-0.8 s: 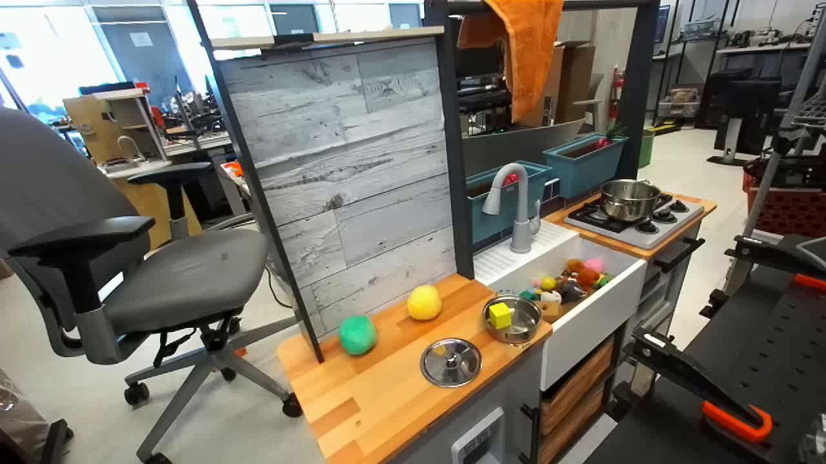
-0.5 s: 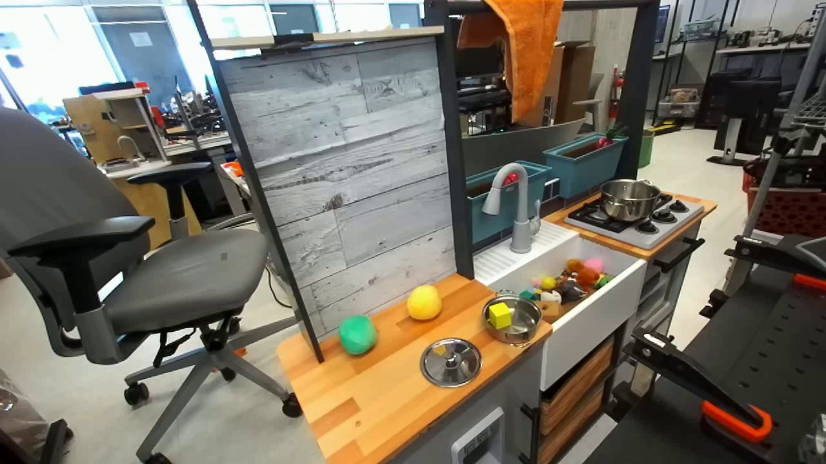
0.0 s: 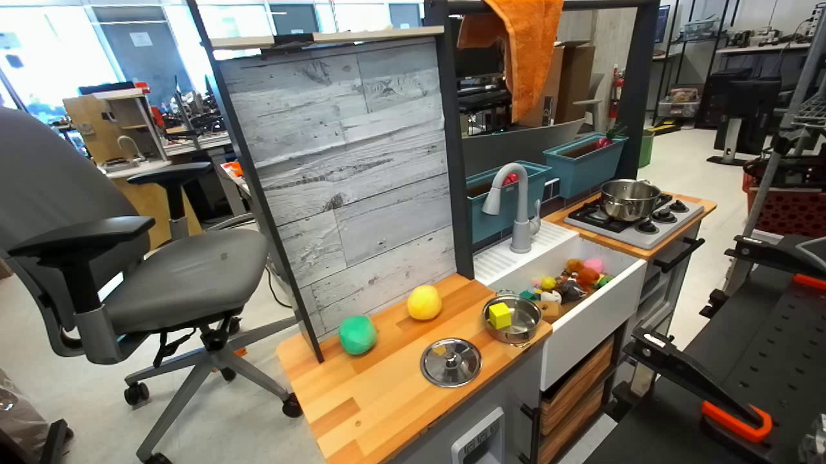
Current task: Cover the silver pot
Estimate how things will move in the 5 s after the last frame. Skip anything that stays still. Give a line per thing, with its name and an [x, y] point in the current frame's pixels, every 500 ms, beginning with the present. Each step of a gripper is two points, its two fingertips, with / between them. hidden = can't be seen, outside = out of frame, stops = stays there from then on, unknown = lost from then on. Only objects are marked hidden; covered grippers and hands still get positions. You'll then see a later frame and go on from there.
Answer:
silver pot lid: [450, 362] [450, 362] [450, 362] [450, 362] [450, 362] [450, 362] [450, 362] [445, 357] [440, 347] [441, 339] [456, 331]
gripper: outside outside [740, 8]/[751, 20] [631, 143]/[615, 183] [575, 198]/[557, 238] [520, 279]/[505, 321] [471, 309]/[458, 355] [452, 323]/[441, 370] [440, 333]/[435, 355] [439, 330]/[437, 341] [448, 321]/[445, 331]

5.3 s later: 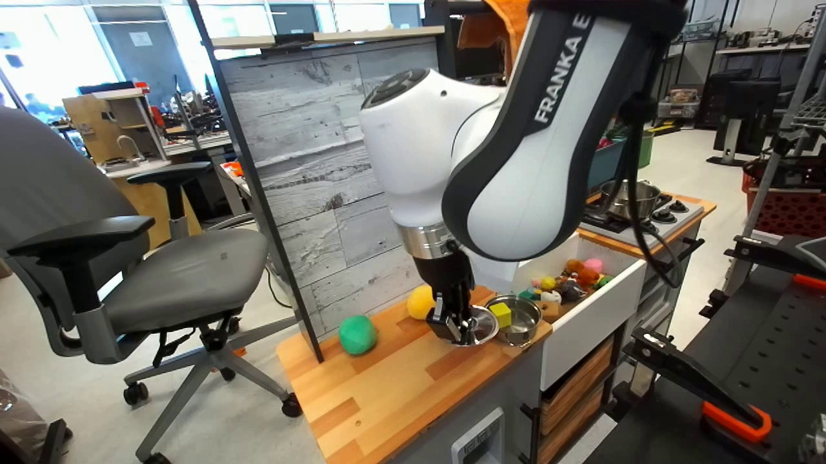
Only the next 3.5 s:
silver pot lid: [469, 326] [502, 275] [525, 243] [520, 263] [513, 284] [512, 301] [509, 311] [503, 314]
gripper: [464, 315]/[460, 326] [513, 262]/[508, 271] [523, 229]/[517, 238] [518, 256]/[512, 264] [515, 279]/[509, 288] [515, 301]/[509, 310] [511, 296]/[502, 310] [517, 281]/[495, 316]

